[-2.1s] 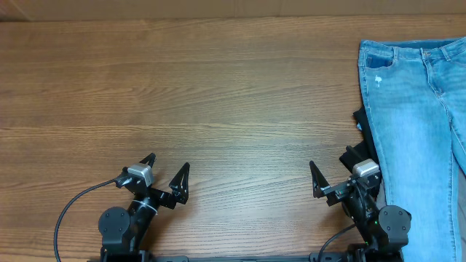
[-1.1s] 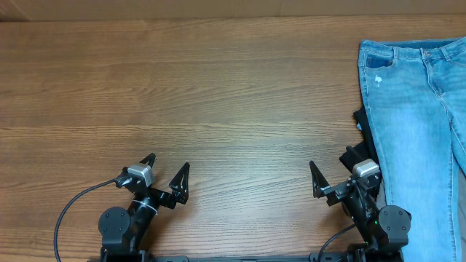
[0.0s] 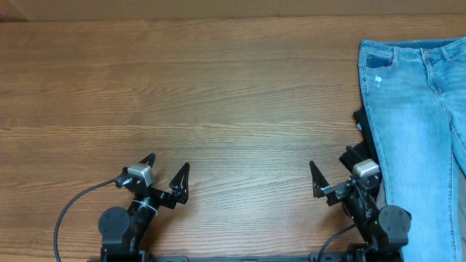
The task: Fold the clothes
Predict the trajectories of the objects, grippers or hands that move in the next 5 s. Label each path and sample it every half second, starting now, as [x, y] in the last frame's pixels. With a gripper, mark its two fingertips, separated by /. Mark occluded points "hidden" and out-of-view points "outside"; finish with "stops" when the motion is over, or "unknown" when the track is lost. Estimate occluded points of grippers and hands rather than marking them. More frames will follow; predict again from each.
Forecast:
robot's left gripper: [153, 154]/[185, 162] [151, 154]/[184, 161] [151, 154]/[183, 161] [151, 154]/[183, 161] [144, 146]/[179, 155] [135, 128]/[172, 128] [138, 98]/[175, 96] [152, 107]/[188, 104] [154, 113]/[190, 113] stops
robot's right gripper: [311, 163]/[346, 148] [312, 162]/[347, 147] [312, 162]/[348, 147] [311, 163]/[346, 148] [317, 157]/[346, 146] [318, 143]/[349, 145] [323, 111]/[360, 116] [335, 64]/[361, 78] [352, 73]/[374, 87] [359, 83]/[376, 93] [350, 86]/[376, 91]

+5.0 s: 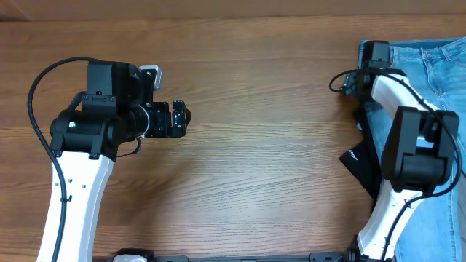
light blue jeans: [421, 142] [421, 142] [422, 142] [419, 125] [416, 109] [364, 98] [306, 97] [274, 107] [271, 121] [261, 122] [261, 122]
robot's left gripper: [150, 115]/[188, 114] [150, 115]/[188, 114] [150, 116]/[188, 115] [150, 118]/[188, 118] [150, 121]/[188, 120] [134, 98]/[177, 99] [77, 93]/[136, 93] [69, 92]/[130, 92] [68, 89]/[129, 89] [98, 89]/[150, 88] [146, 83]/[178, 85]
robot's right gripper: [350, 86]/[376, 91] [355, 86]/[375, 90] [371, 92]/[372, 92] [403, 52]/[403, 52] [439, 5]/[440, 5] outside outside outside [148, 84]/[174, 67] [233, 34]/[270, 27] [256, 54]/[294, 48]

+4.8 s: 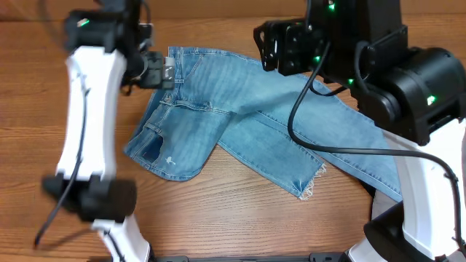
light blue jeans: [261, 122] [261, 122] [253, 121] [215, 116] [180, 112] [166, 111] [166, 111] [175, 115] [222, 139] [239, 145] [240, 146]
robot's left gripper: [132, 82]/[170, 82] [150, 86]/[174, 88] [165, 96]/[166, 96] [86, 113]/[87, 113] [69, 113]/[73, 109] [52, 66]/[66, 57] [62, 60]/[85, 51] [55, 60]/[82, 50] [54, 61]/[83, 50] [96, 83]/[111, 79] [145, 118]/[146, 118]
robot's right gripper: [257, 41]/[296, 35] [260, 61]/[297, 56] [267, 58]/[304, 54] [287, 69]/[322, 71] [267, 107]/[292, 112] [235, 142]/[250, 145] [229, 152]/[243, 158] [232, 159]/[232, 159] [312, 153]/[312, 153] [340, 150]/[340, 150] [339, 142]/[339, 143]

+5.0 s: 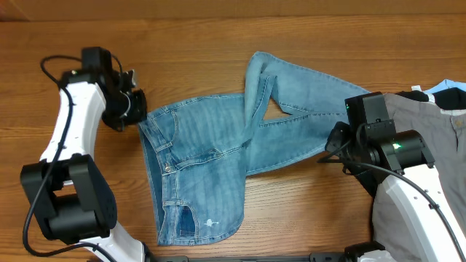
light blue jeans: [240, 146] [240, 143] [205, 129] [205, 129] [205, 129] [191, 129] [192, 129] [191, 130] [167, 134] [162, 135] [162, 135]
robot's left gripper: [145, 118]/[146, 118] [148, 128]/[148, 128] [63, 114]/[63, 114] [70, 102]/[74, 99] [121, 139]/[121, 139] [64, 108]/[65, 108] [63, 96]/[68, 93] [98, 150]/[98, 150] [44, 142]/[44, 142] [38, 101]/[44, 96] [64, 84]/[72, 79]
robot's right gripper: [339, 142]/[339, 143] [337, 135]/[338, 135] [343, 155]/[344, 155] [348, 152]/[349, 152] [349, 150]/[350, 150] [351, 158]/[353, 159] [337, 139]/[365, 150] [328, 125]/[354, 137] [324, 122]/[350, 134] [308, 131]/[332, 142] [314, 160]/[321, 163]

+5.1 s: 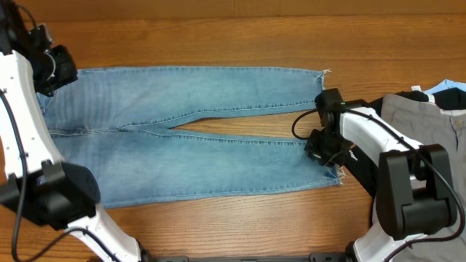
robot's left gripper: [66, 81]/[76, 76] [39, 91]/[63, 82] outside/[4, 119] [26, 198]/[40, 171] [45, 213]/[51, 185] [52, 214]/[58, 190] [50, 203]/[52, 197] [47, 211]/[51, 185] [19, 213]/[21, 191] [22, 212]/[24, 193] [18, 208]/[22, 185]
robot's right gripper: [315, 161]/[321, 164] [331, 180]/[337, 182] [327, 130]/[349, 139] [322, 130]/[343, 139] [322, 130]/[344, 139] [322, 131]/[344, 140] [327, 134]/[348, 143] [334, 143]/[354, 157] stops

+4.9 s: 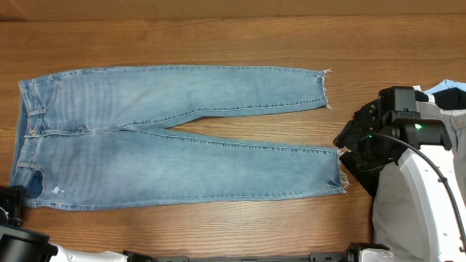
light blue jeans: [162, 137] [162, 136] [161, 138] [147, 145] [147, 145] [147, 144] [147, 141] [146, 136] [149, 135] [151, 133] [151, 130]
robot's left gripper: [18, 209]/[21, 187] [25, 200]/[28, 188] [21, 197]/[21, 196] outside outside outside outside outside outside outside outside
robot's right gripper: [334, 142]/[354, 156] [334, 142]/[354, 156] [337, 143]/[358, 158] [329, 169]/[346, 183] [314, 202]/[326, 214] [316, 208]/[319, 211] [335, 182]/[336, 183] [365, 140]/[365, 140] [388, 122]/[388, 122] [378, 93]/[378, 93] [351, 70]/[351, 70]

